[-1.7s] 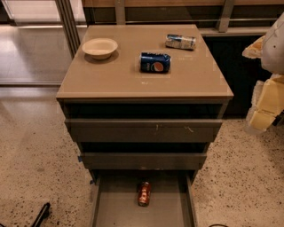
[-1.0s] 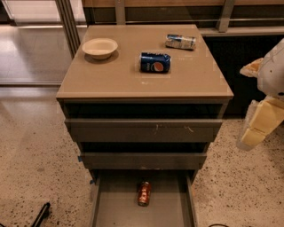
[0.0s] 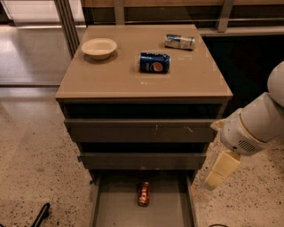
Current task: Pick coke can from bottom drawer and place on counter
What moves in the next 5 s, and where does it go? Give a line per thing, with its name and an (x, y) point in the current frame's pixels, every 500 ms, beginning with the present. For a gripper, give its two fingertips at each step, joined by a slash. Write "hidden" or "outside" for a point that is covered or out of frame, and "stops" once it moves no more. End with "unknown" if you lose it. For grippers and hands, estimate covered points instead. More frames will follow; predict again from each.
robot gripper with yellow fingers: (208, 187)/(212, 126) (207, 190)/(214, 130) (193, 199)/(202, 161) (177, 203)/(188, 187) (175, 200)/(187, 187) (172, 200)/(183, 190) (165, 198)/(177, 192) (163, 197)/(173, 193) (168, 196)/(175, 193) (167, 197)/(174, 194) (151, 199)/(160, 194)

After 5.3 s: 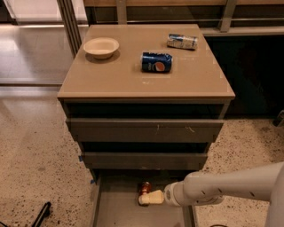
robot gripper with yellow fingers: (140, 200)/(150, 195) (133, 202)/(143, 196) (131, 203)/(142, 198) (130, 201)/(140, 197) (130, 191)/(139, 189) (131, 192)/(140, 190) (131, 194)/(140, 191) (126, 194)/(137, 191) (122, 193)/(134, 191) (124, 192)/(139, 192) (124, 191)/(139, 192)

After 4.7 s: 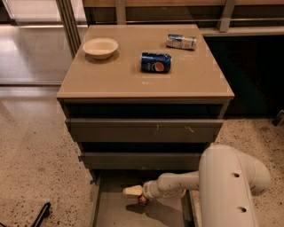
red coke can: (144, 194) (144, 194) (144, 194) (144, 194) (144, 194) (144, 194) (144, 194) (142, 193) (138, 192) stops
robot gripper with yellow fingers: (124, 191)/(139, 192) (125, 191)/(139, 192) (127, 192)/(142, 192) (129, 191)/(144, 192) (126, 190)/(143, 192) (125, 191)/(143, 192) (125, 191)/(143, 193) (127, 193)/(143, 193) (133, 194)/(143, 194) stops

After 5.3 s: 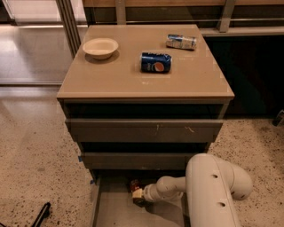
red coke can: (137, 192) (140, 192) (148, 191) (152, 186) (152, 180) (149, 179) (144, 176) (140, 169) (136, 162) (132, 152) (129, 132)
robot gripper with yellow fingers: (133, 194)/(142, 193) (137, 196)/(146, 194) (146, 196)/(154, 193) (150, 192)/(158, 189) (150, 187)/(158, 184) (148, 186)/(156, 183) (143, 185)/(152, 180) (139, 180)/(149, 174) (135, 174)/(146, 168) (131, 165)/(142, 157) (128, 148)/(140, 138)

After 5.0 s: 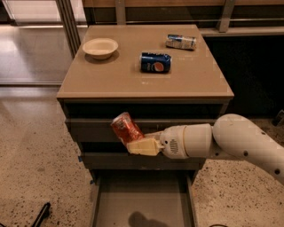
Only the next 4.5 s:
red coke can: (129, 132) (128, 111) (126, 89) (123, 68) (121, 52) (129, 56) (137, 60) (136, 68) (136, 68) (136, 72)
robot gripper with yellow fingers: (128, 148)/(140, 138) (127, 127)/(139, 117) (126, 106)/(139, 96) (121, 85)/(135, 77) (117, 70)/(131, 63) (123, 72)/(138, 66) (130, 74)/(144, 69) (129, 79)/(144, 75) stops

